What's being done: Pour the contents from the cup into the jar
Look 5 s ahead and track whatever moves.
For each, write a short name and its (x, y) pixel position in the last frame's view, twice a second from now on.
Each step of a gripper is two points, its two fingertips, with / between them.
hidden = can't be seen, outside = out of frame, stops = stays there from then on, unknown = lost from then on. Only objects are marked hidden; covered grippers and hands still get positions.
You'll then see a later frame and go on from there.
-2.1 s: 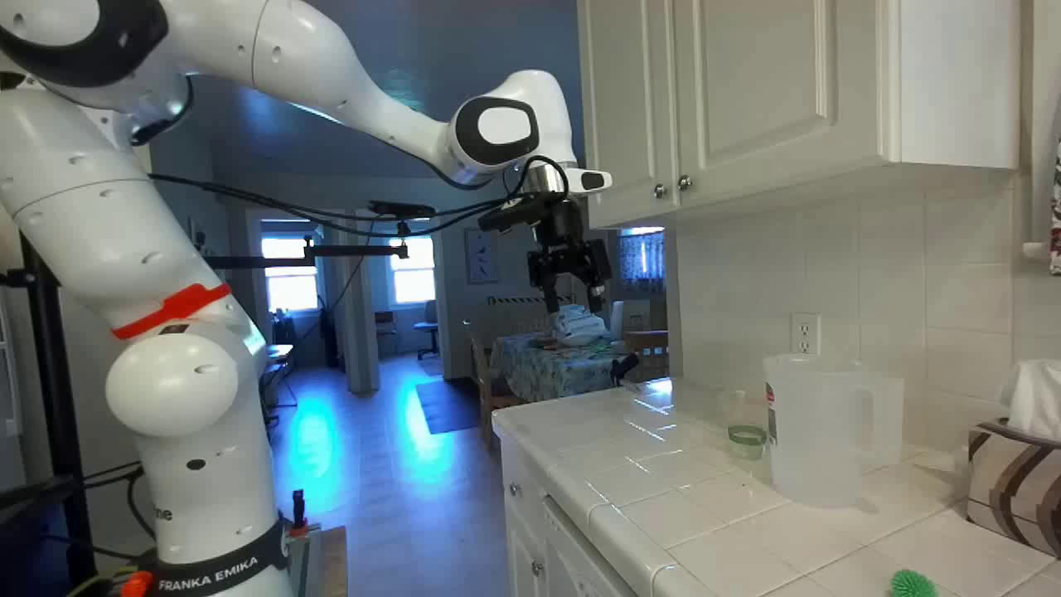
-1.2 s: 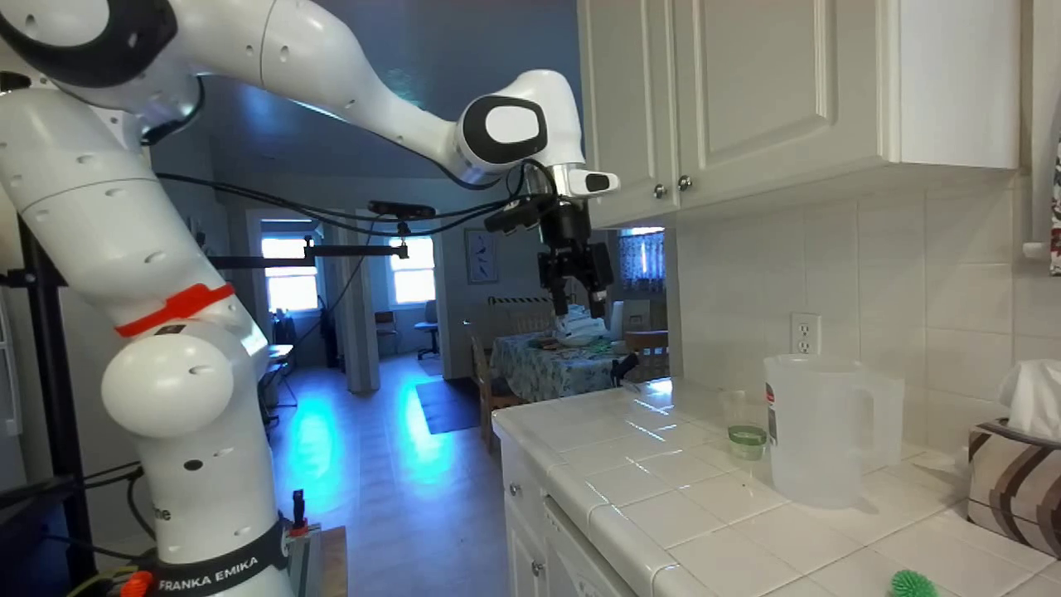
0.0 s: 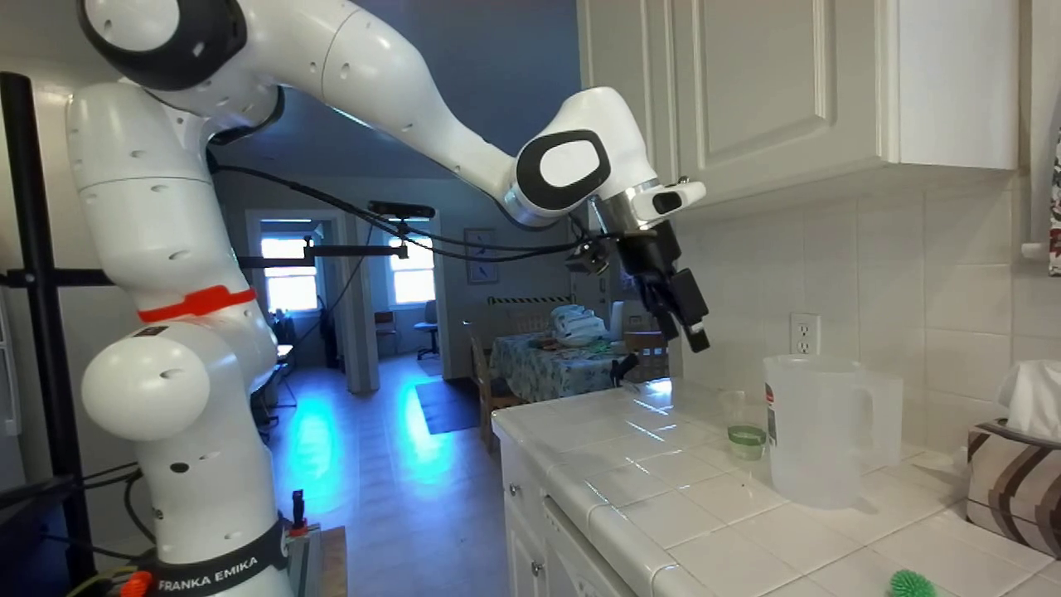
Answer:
gripper: (704, 349)/(675, 339) (696, 350)/(669, 336) (693, 361)/(674, 343) (690, 367)/(677, 349) (702, 370)/(695, 350) (704, 392)/(698, 371) (720, 400)/(712, 378) (737, 409)/(727, 386) (747, 415)/(737, 391) (754, 419)/(744, 396) (754, 418)/(750, 409)

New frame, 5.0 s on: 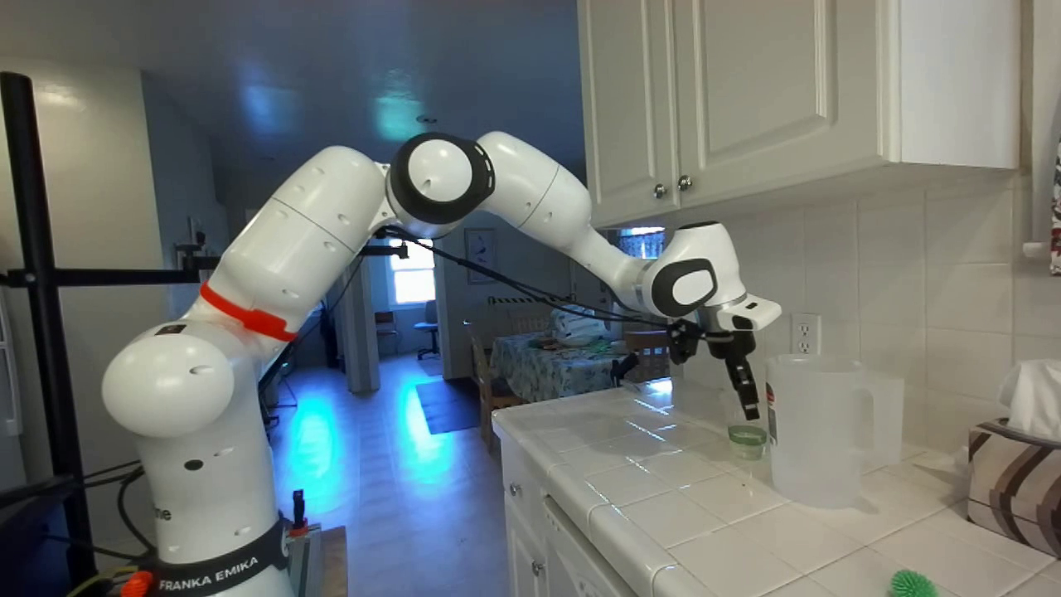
clear cup with green band: (746, 425) (740, 418) (726, 403) (710, 392) (697, 387) (695, 384) (696, 382) (711, 382) (735, 383) (760, 380) (785, 376)
gripper: (754, 418)/(750, 409) (748, 409)/(748, 407) (733, 398)/(732, 397) (720, 378)/(720, 377) (703, 376)/(703, 374) (700, 370)/(700, 368) (699, 367)/(700, 365) (710, 362)/(711, 360) (735, 364)/(737, 362) (747, 362)/(748, 360) (761, 362)/(763, 360)

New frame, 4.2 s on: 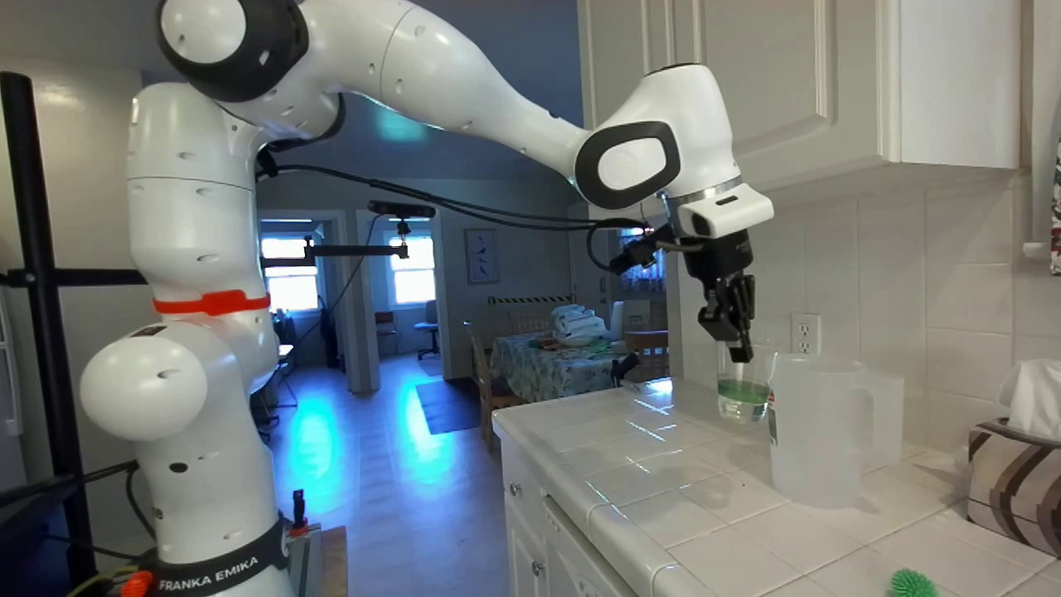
clear cup with green band: (744, 383) (770, 379) (795, 374) (821, 370) (835, 368) (851, 368) (863, 362) (872, 354) (880, 346) (884, 338) (883, 335)
gripper: (744, 363)/(746, 361) (747, 363)/(748, 361) (776, 357)/(778, 354) (817, 345)/(818, 343) (832, 345)/(833, 343) (846, 345)/(847, 343) (855, 334)/(855, 332) (862, 326)/(862, 325) (863, 319)/(863, 318) (863, 309)/(863, 309) (863, 302)/(863, 303)

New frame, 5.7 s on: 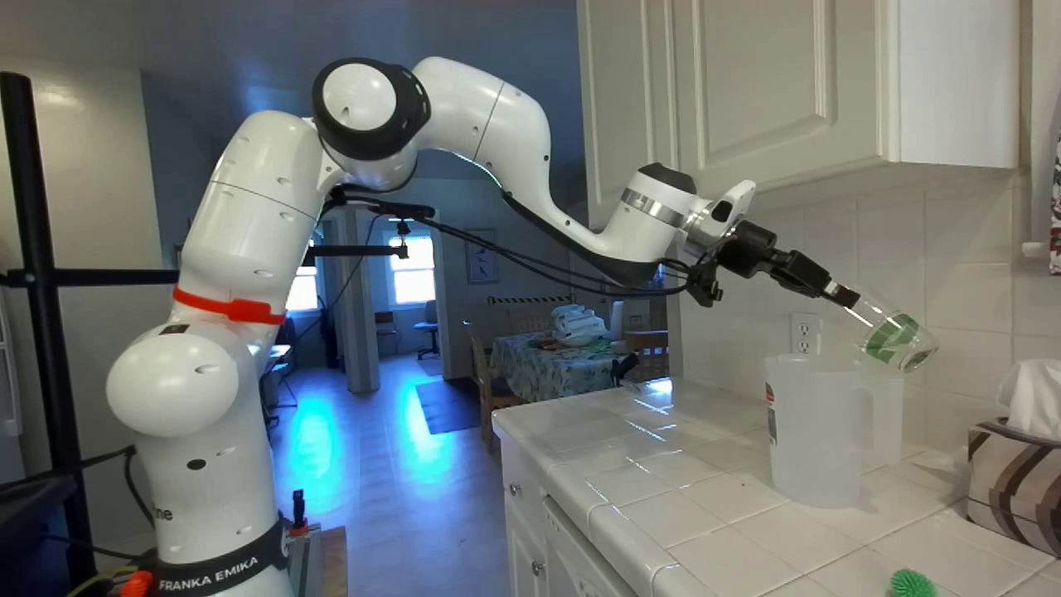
clear cup with green band: (884, 328) (885, 325) (884, 325) (880, 318) (877, 311) (875, 306) (875, 303) (874, 304) (870, 308) (865, 313) (864, 314)
gripper: (857, 301)/(856, 302) (857, 298)/(856, 299) (855, 298)/(854, 299) (852, 290)/(851, 291) (846, 284)/(846, 285) (843, 281)/(843, 283) (843, 278)/(843, 280) (841, 280)/(841, 282) (838, 283)/(837, 285) (830, 291)/(830, 293) (827, 291)/(827, 294)

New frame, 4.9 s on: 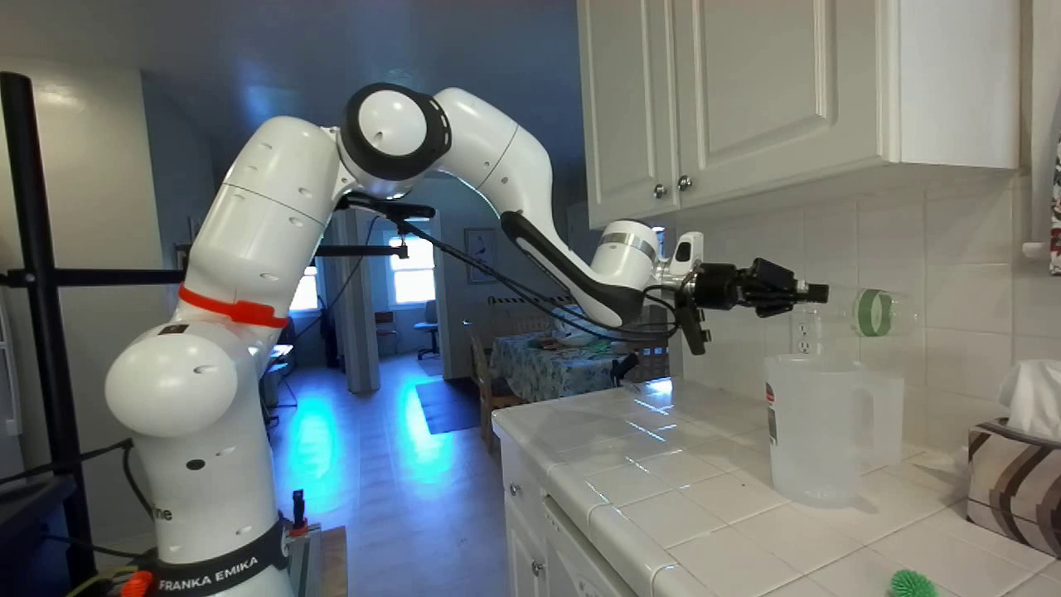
clear cup with green band: (864, 313) (864, 315) (861, 315) (842, 313) (819, 314) (792, 323) (765, 335) (732, 360) (705, 387) (697, 397) (689, 407)
gripper: (828, 292)/(827, 294) (827, 296)/(827, 298) (829, 290)/(829, 292) (813, 291)/(812, 293) (793, 294)/(792, 296) (772, 300)/(771, 301) (752, 307)/(750, 308) (729, 347)/(728, 346) (701, 365)/(700, 364) (700, 375)/(698, 375) (697, 390)/(695, 389)

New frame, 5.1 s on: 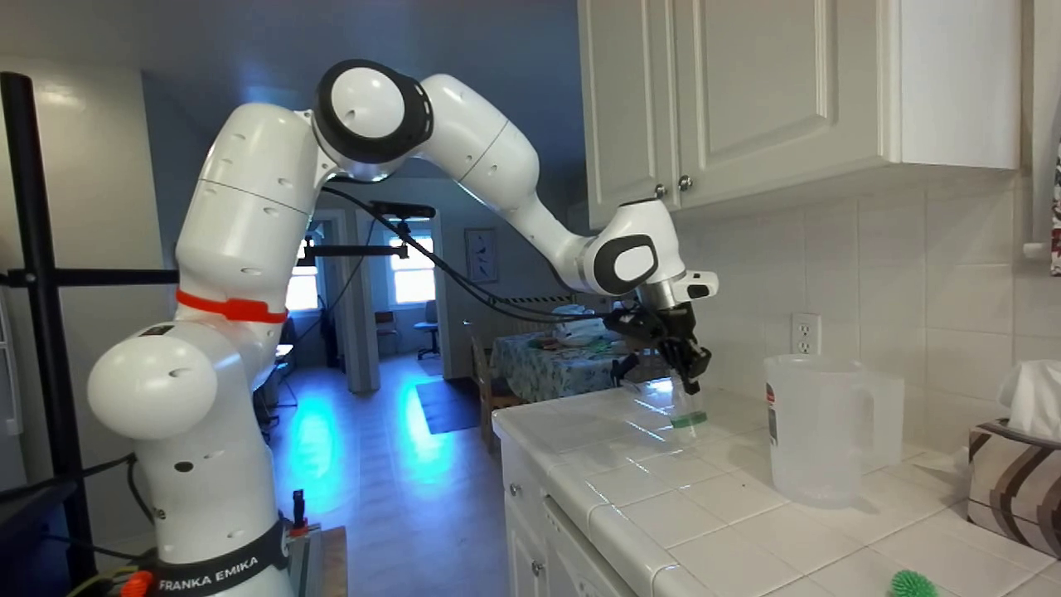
clear cup with green band: (686, 410) (674, 412) (661, 414) (657, 416) stops
gripper: (695, 392)/(693, 391) (691, 396)/(689, 395) (677, 398)/(676, 397) (671, 403)/(670, 402) (669, 410)/(667, 408) (670, 413)/(665, 409) (681, 415)/(659, 398) (719, 394)/(683, 381) (709, 384)/(673, 374) (697, 369)/(661, 360) (698, 365)/(660, 357)

